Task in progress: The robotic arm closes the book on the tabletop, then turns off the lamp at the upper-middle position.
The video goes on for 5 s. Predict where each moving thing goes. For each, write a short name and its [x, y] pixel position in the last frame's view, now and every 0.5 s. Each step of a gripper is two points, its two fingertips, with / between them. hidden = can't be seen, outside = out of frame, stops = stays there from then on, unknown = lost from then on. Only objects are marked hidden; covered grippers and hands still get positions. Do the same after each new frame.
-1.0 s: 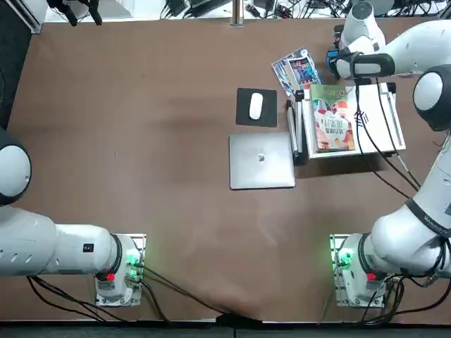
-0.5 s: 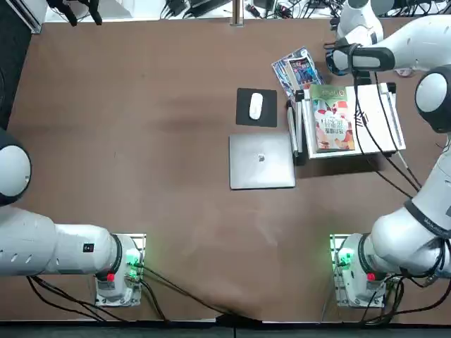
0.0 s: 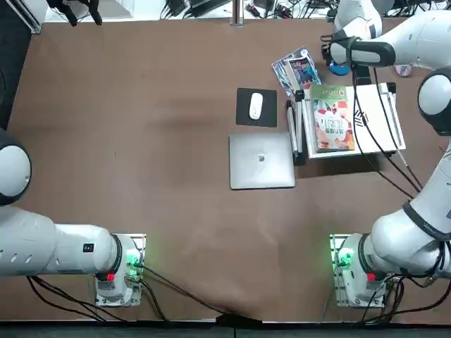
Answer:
right gripper: [328, 65]/[335, 63] [319, 58]/[335, 56] [312, 55]/[332, 52] [319, 50]/[340, 48] [328, 46]/[350, 44] [350, 42]/[374, 42] [378, 40]/[403, 39] [395, 36]/[422, 37] [399, 28]/[427, 30] [388, 23]/[414, 24] [385, 23]/[412, 23]

